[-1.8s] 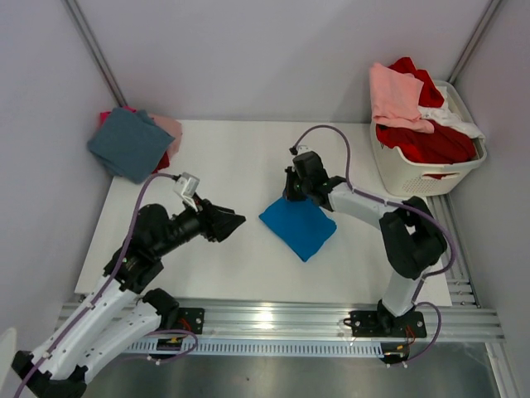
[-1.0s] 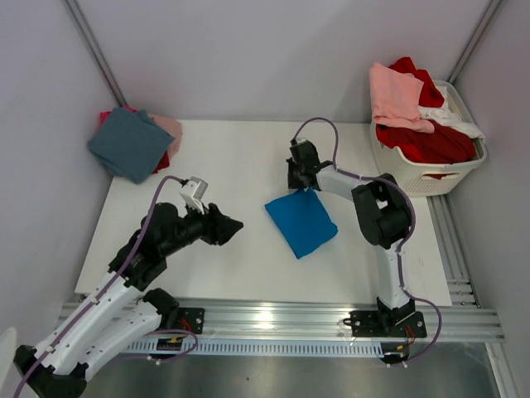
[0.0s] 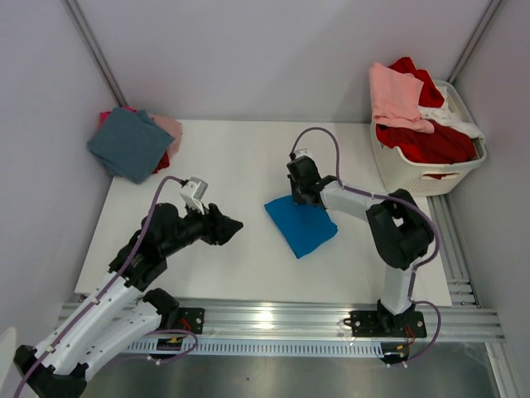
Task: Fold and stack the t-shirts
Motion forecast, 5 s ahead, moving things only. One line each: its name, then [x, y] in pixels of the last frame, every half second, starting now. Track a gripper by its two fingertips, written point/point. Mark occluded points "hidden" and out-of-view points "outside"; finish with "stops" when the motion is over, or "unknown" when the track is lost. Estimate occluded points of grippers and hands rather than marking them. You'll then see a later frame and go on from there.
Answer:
robot's left gripper: [231, 219]/[242, 223] [230, 218]/[241, 222] [240, 232]/[262, 235] [252, 229]/[274, 227] [258, 226]/[279, 220] [274, 189]/[295, 186] [281, 195]/[296, 192] [287, 204]/[297, 204] [269, 221]/[277, 221] [263, 237]/[270, 238] [272, 222]/[288, 225]
robot's right gripper: [300, 196]/[300, 196] [302, 187]/[302, 187] [302, 187]/[322, 185] [314, 210]/[339, 210] [307, 219]/[331, 220] [304, 220]/[327, 220] [291, 228]/[307, 228] [287, 230]/[294, 229] [297, 241]/[302, 241] [327, 242]/[334, 242] [321, 219]/[349, 222]

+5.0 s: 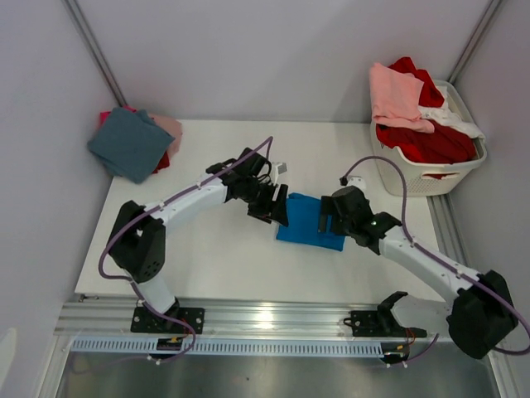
bright blue t-shirt: [311, 222] [311, 222] [311, 222] [311, 222] [312, 223] [311, 226] [283, 197] [236, 154] [221, 138] [175, 115] [136, 96]
robot's left gripper: [272, 222]/[287, 225] [266, 227]/[282, 225] [274, 216]/[290, 212] [285, 217]/[304, 215] [291, 224]/[303, 223] [295, 231]/[298, 231] [268, 192]/[271, 192] [223, 153]/[226, 152] [212, 137]/[214, 136] [169, 114]/[171, 112] [128, 83]/[129, 81]
robot's right gripper: [321, 223]/[347, 225] [327, 227]/[354, 233] [324, 227]/[350, 235] [320, 224]/[345, 232] [318, 216]/[343, 225] [317, 219]/[342, 228] [316, 213]/[341, 222] [316, 209]/[341, 218] [313, 212]/[338, 220] [306, 220]/[332, 225] [289, 226]/[315, 229]

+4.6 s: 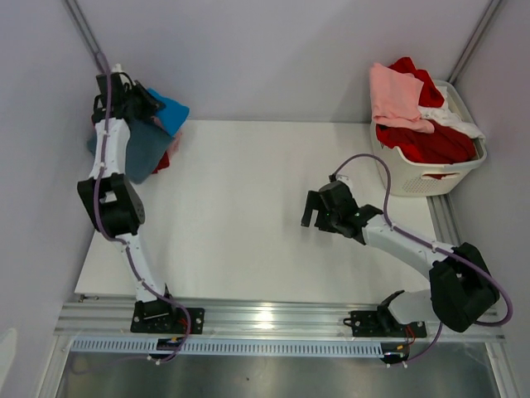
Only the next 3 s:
bright blue t-shirt: [167, 111] [130, 93] [126, 115] [126, 125] [127, 132] [125, 135] [127, 143]
robot's left gripper: [163, 107]/[165, 106] [124, 91]/[125, 89] [119, 123]/[119, 121] [122, 130]/[123, 121] [123, 151]/[124, 129] [117, 152]/[118, 130] [109, 149]/[113, 128]
robot's right gripper: [303, 220]/[329, 225] [289, 227]/[315, 229] [288, 227]/[314, 229] [288, 224]/[314, 227] [287, 224]/[314, 226] [288, 224]/[315, 226] [289, 222]/[316, 222]

